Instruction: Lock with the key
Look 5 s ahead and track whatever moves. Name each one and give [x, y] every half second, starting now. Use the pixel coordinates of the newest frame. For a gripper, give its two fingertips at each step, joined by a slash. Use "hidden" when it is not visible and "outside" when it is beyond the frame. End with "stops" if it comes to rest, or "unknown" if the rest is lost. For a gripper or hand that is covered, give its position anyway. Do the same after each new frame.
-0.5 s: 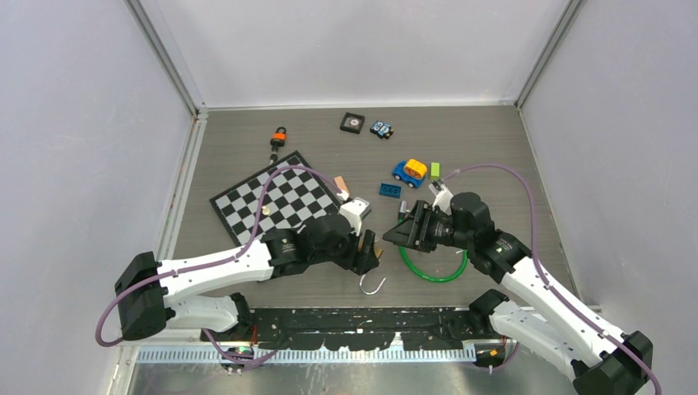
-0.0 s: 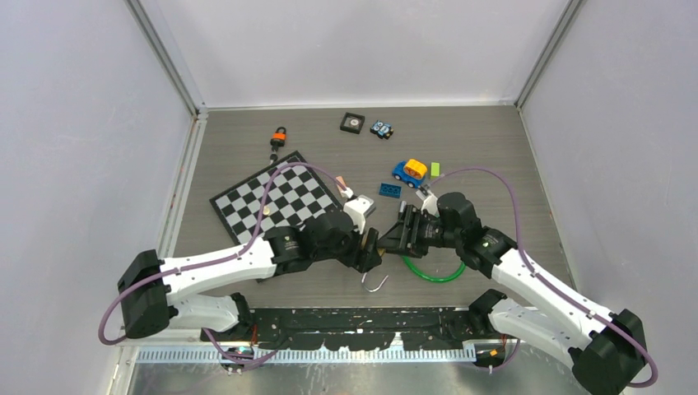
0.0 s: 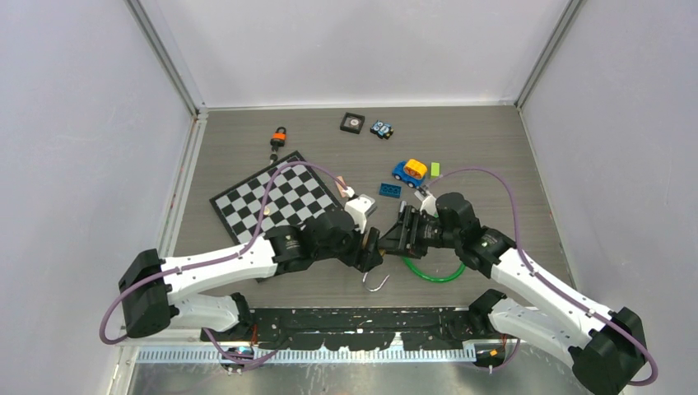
brass padlock with steel shackle: [374, 264] [377, 261] [380, 257] [382, 254] [385, 250] [388, 247] [390, 243] [393, 240] stops
robot's left gripper: [362, 247]/[380, 258] [369, 250]/[386, 262] [368, 244]/[389, 260] [374, 259]/[380, 263] [395, 263]/[399, 266] [394, 260]/[397, 262] [384, 246]/[394, 252] [381, 246]/[391, 252] [381, 247]/[393, 255] [376, 238]/[391, 248] [381, 235]/[389, 241]
robot's right gripper: [376, 246]/[385, 250] [374, 251]/[379, 253] [382, 245]/[386, 247] [418, 215]/[420, 219] [419, 213]/[420, 217] [411, 215]/[412, 218] [408, 219]/[408, 223] [406, 224]/[406, 227] [406, 223]/[406, 227] [404, 227]/[404, 230] [400, 232]/[401, 236]

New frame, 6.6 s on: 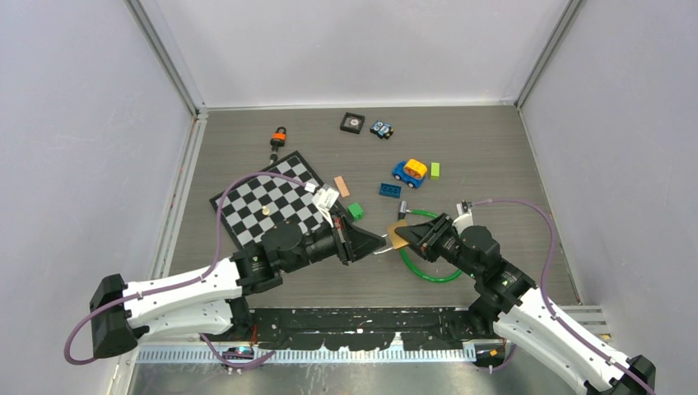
brass padlock with steel shackle: [394, 238] [399, 233] [404, 229] [401, 226] [396, 224] [392, 223] [392, 228] [394, 234] [397, 241] stops
robot's left gripper: [384, 239]/[385, 240] [383, 239]/[383, 239] [377, 239]/[381, 242] [363, 232]/[379, 246] [368, 231]/[381, 246] [380, 241]/[384, 244] [383, 243]/[386, 247] [384, 246]/[385, 248] [386, 251]/[387, 253] stops
robot's right gripper: [398, 230]/[399, 233] [398, 223]/[400, 226] [407, 220]/[409, 222] [418, 212]/[420, 214] [400, 214]/[402, 216] [398, 213]/[398, 215] [399, 220]/[400, 219] [397, 225]/[398, 224] [404, 234]/[404, 231] [405, 240]/[404, 234] [402, 242]/[401, 236]

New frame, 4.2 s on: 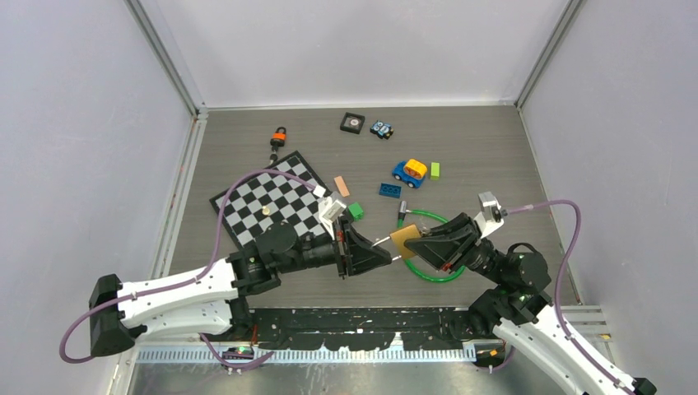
robot's left gripper: [389, 252]/[390, 254] [389, 251]/[389, 253] [388, 252]/[389, 254] [386, 249]/[387, 251] [385, 267]/[385, 269] [382, 270]/[382, 273] [382, 271]/[383, 274] [382, 276]/[383, 278] [373, 271]/[373, 274] [367, 263]/[368, 265] [373, 260]/[374, 262]
robot's right gripper: [407, 238]/[407, 234] [403, 240]/[402, 235] [400, 239]/[400, 234] [392, 231]/[392, 227] [376, 245]/[377, 239] [362, 248]/[363, 240] [366, 249]/[368, 241] [374, 257]/[376, 248] [378, 270]/[378, 261] [376, 280]/[376, 272] [381, 278]/[381, 269]

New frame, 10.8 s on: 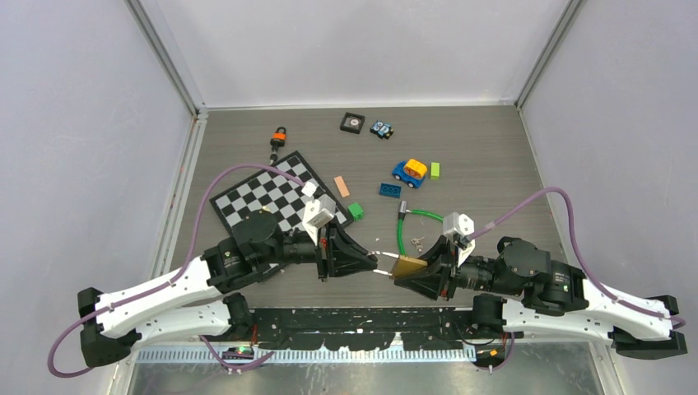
robot's left gripper: [378, 263]/[378, 266] [378, 274]/[377, 277] [375, 282]/[374, 286] [377, 284]/[377, 288] [390, 278]/[390, 281] [388, 270]/[388, 273] [389, 274]/[389, 277] [391, 281]/[391, 284] [392, 287]/[392, 290] [390, 285]/[390, 288] [387, 283]/[387, 286]
robot's right gripper: [394, 276]/[395, 269] [393, 283]/[393, 274] [389, 287]/[389, 279] [379, 299]/[380, 291] [382, 295]/[383, 287] [392, 285]/[393, 277] [400, 283]/[402, 275] [402, 283]/[403, 275] [400, 281]/[400, 273] [396, 279]/[397, 271] [390, 276]/[392, 268]

